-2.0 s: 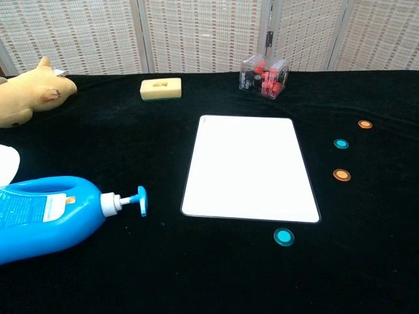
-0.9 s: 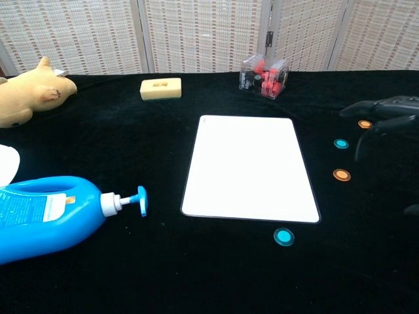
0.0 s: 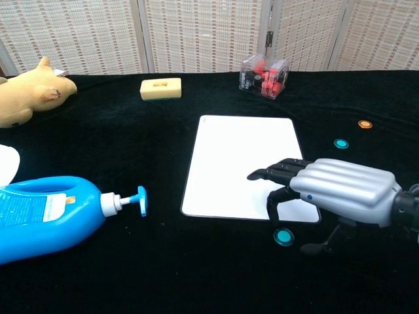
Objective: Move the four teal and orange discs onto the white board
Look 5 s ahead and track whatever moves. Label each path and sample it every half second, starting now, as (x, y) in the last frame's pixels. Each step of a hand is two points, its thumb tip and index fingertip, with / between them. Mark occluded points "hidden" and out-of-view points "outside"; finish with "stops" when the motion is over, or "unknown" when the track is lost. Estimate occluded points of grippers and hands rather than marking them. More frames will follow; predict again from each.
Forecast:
teal disc: (283, 237) (283, 237) (283, 237) (278, 219) (263, 199) (249, 197) (244, 197) stops
teal disc: (341, 144) (341, 144) (341, 144) (341, 144) hidden hidden (341, 144) (341, 144) (341, 144) (339, 143) (321, 152)
silver and black robot hand: (302, 249)/(276, 224) (295, 250)/(269, 228) (291, 248)/(272, 231) (284, 230)/(268, 214) (277, 201)/(258, 180) (281, 180)/(253, 148) (324, 153)/(302, 126) (348, 146)/(335, 130) (346, 149)/(336, 138) (343, 148)/(335, 138) (326, 159)/(314, 147)

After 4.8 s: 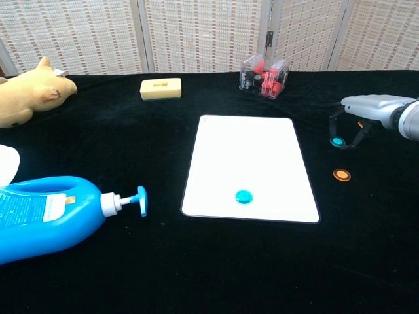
teal disc: (337, 142) (302, 164) (284, 181) (269, 195) (265, 196) stops
orange disc: (342, 175) (342, 175) (342, 175) (342, 175) (342, 175) (342, 175) (342, 175) (342, 175) (340, 173) (312, 160) (271, 153)
silver and black robot hand: (341, 147)/(333, 137) (308, 172)/(293, 160) (291, 189)/(277, 176) (277, 202)/(261, 189) (288, 189)/(264, 171) (339, 157)/(317, 138) (360, 174)/(339, 155) (352, 183)/(335, 167) (348, 180)/(335, 167) (319, 166)/(306, 155) (278, 159)/(265, 148)

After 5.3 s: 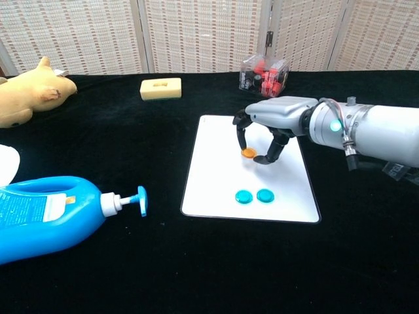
orange disc: (249, 153) (242, 160) (240, 165) stops
silver and black robot hand: (255, 159)/(244, 148) (254, 154)/(235, 133) (288, 143)/(268, 118) (340, 130)/(326, 109) (367, 123)/(355, 113) (375, 124)/(363, 117) (373, 126)/(362, 119) (370, 127)/(357, 120) (384, 119)/(370, 112) (384, 125)/(373, 118) (370, 128)/(359, 126)

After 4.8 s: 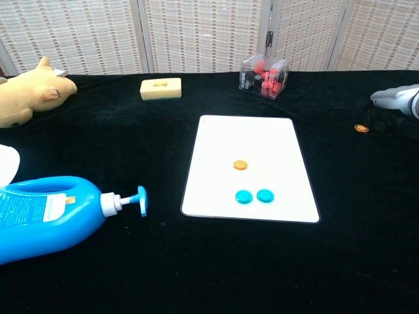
orange disc: (361, 128) (359, 133) (360, 134) (360, 134) (360, 134) (361, 135) (358, 135) (329, 135) (282, 147) (263, 157) (262, 162)
silver and black robot hand: (376, 126)/(366, 123) (361, 132)/(350, 130) (367, 122)/(350, 109) (365, 135)/(352, 118) (366, 138)/(357, 128) (366, 139)/(357, 130) (363, 139)/(354, 130) (334, 139)/(324, 129) (288, 152)/(276, 142) (269, 163)/(256, 153) (268, 167)/(255, 158)

